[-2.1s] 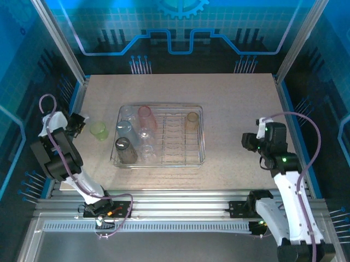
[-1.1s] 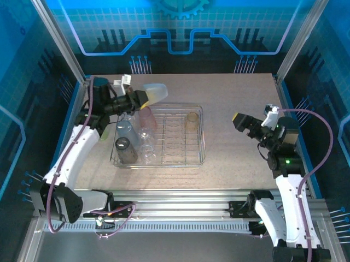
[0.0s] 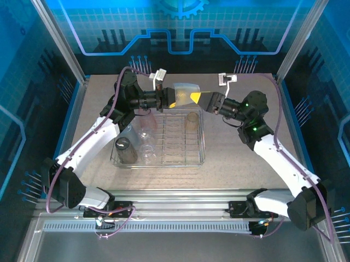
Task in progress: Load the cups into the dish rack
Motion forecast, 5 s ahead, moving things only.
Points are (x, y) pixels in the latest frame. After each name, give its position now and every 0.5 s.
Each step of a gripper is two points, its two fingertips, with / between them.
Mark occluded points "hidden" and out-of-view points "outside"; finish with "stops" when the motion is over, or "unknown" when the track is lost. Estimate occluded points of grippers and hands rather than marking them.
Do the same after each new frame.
frosted translucent cup: (186, 94) (186, 94) (186, 94) (186, 95) (186, 97) (196, 99) (198, 110) (193, 126) (192, 131) stops
robot's left gripper: (185, 98)/(185, 97) (186, 98)/(186, 97) (186, 98)/(186, 97) (186, 99)/(186, 99) (182, 103)/(185, 97) (163, 102)/(169, 97) (121, 103)/(140, 101) (107, 109)/(130, 108) (105, 111)/(128, 110) (99, 112)/(123, 111) (97, 113)/(122, 111)
robot's right gripper: (192, 95)/(193, 95) (187, 96)/(187, 95) (187, 95)/(187, 94) (186, 95)/(188, 94) (186, 98)/(190, 95) (196, 100)/(204, 95) (196, 113)/(206, 107) (189, 128)/(198, 121) (189, 133)/(197, 124) (188, 134)/(196, 126) (187, 135)/(194, 127)

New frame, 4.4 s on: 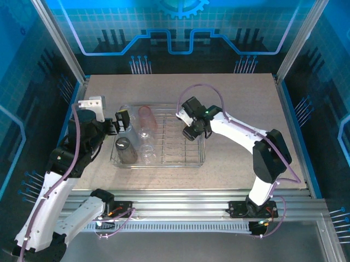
green translucent cup: hidden hidden hidden hidden (99, 131) (99, 131) (99, 131) (100, 131) (96, 123) (97, 115) (113, 105)
robot's left gripper: (100, 112)/(123, 111) (98, 113)/(122, 111) (97, 113)/(121, 111) (96, 113)/(120, 111) (86, 121)/(110, 114) (80, 146)/(94, 131) (87, 140)/(95, 129) (92, 136)/(94, 133) (92, 134)/(93, 134) (83, 124)/(83, 124) (110, 108)/(110, 108)
robot's right gripper: (189, 134)/(197, 126) (187, 135)/(194, 127) (186, 136)/(194, 126) (186, 134)/(195, 123) (187, 132)/(196, 120) (195, 127)/(207, 116) (213, 129)/(228, 121) (214, 132)/(230, 125) (216, 133)/(233, 125) (220, 131)/(237, 123) (220, 124)/(236, 117)

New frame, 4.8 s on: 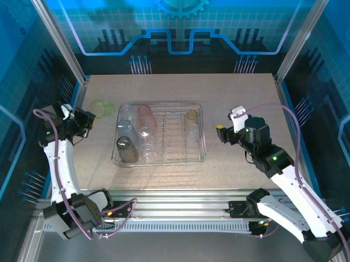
green translucent cup: (102, 109) (130, 101) (158, 93) (186, 85) (187, 83) (188, 81) (188, 81) (186, 86) (193, 102) (194, 125) (193, 140)
robot's left gripper: (95, 117)/(95, 116) (132, 97)/(132, 96) (160, 89)/(160, 89) (175, 92)/(175, 91) (175, 90)/(175, 89) (176, 88)/(176, 87) (177, 88)/(177, 88) (176, 101)/(178, 85) (149, 110)/(159, 95) (121, 116)/(138, 106) (116, 118)/(135, 110)
robot's right gripper: (221, 125)/(238, 118) (218, 115)/(234, 109) (217, 92)/(225, 94) (206, 84)/(206, 86) (196, 84)/(194, 85) (193, 83)/(190, 82) (193, 82)/(189, 82) (191, 86)/(192, 86) (202, 96)/(207, 95) (192, 129)/(199, 121) (190, 144)/(195, 135)

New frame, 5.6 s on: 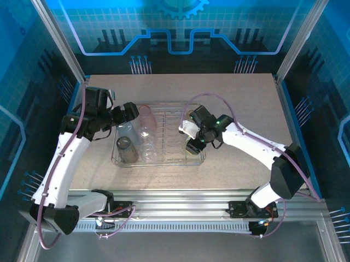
frosted translucent cup: (192, 134) (192, 134) (192, 134) (192, 134) (192, 134) (192, 134) (195, 133) (198, 133) stops
wire dish rack: (159, 134) (159, 134) (159, 134) (159, 134) (159, 134) (159, 134) (162, 133) (165, 133) stops
dark gray cup: (127, 150) (127, 150) (127, 150) (127, 150) (127, 150) (127, 150) (130, 149) (133, 148) stops
blue translucent cup: (128, 133) (128, 133) (128, 133) (128, 133) (128, 133) (128, 133) (131, 131) (134, 131) (135, 130) stops
pale blue clear cup: (129, 116) (129, 116) (129, 116) (129, 116) (129, 116) (129, 116) (133, 115) (136, 114) stops
pink translucent cup: (147, 118) (147, 118) (147, 118) (147, 118) (147, 118) (147, 118) (150, 117) (153, 116) stops
clear cup: (147, 136) (147, 136) (147, 136) (147, 136) (147, 136) (147, 136) (150, 135) (153, 134) (154, 134) stops
amber translucent cup: (191, 120) (191, 120) (191, 120) (191, 120) (191, 120) (191, 120) (194, 120) (197, 119) stops
robot's left gripper: (116, 120)/(135, 112) (116, 120)/(135, 112) (116, 121)/(135, 112) (115, 120)/(134, 113) (89, 126)/(108, 114) (92, 153)/(108, 139) (101, 152)/(114, 137) (110, 151)/(120, 134) (103, 138)/(114, 122) (103, 126)/(117, 120) (108, 121)/(124, 121)
robot's right gripper: (190, 148)/(195, 139) (189, 150)/(194, 142) (187, 150)/(193, 139) (187, 149)/(194, 136) (193, 135)/(204, 122) (212, 131)/(226, 123) (213, 131)/(228, 123) (220, 127)/(236, 121) (231, 122)/(251, 121) (235, 127)/(254, 128) (229, 126)/(248, 125)

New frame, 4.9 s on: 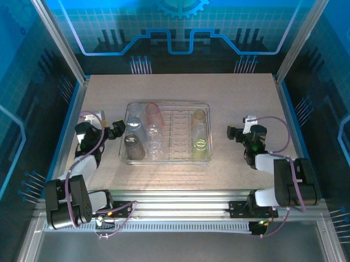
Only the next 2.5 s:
robot's left gripper: (106, 122)/(122, 120) (110, 123)/(126, 122) (110, 120)/(126, 119) (113, 116)/(130, 116) (111, 114)/(129, 114) (111, 114)/(129, 113)
robot's right gripper: (232, 126)/(250, 126) (227, 124)/(246, 122) (227, 124)/(246, 122) (227, 124)/(246, 122) (227, 124)/(246, 122) (225, 122)/(244, 120)

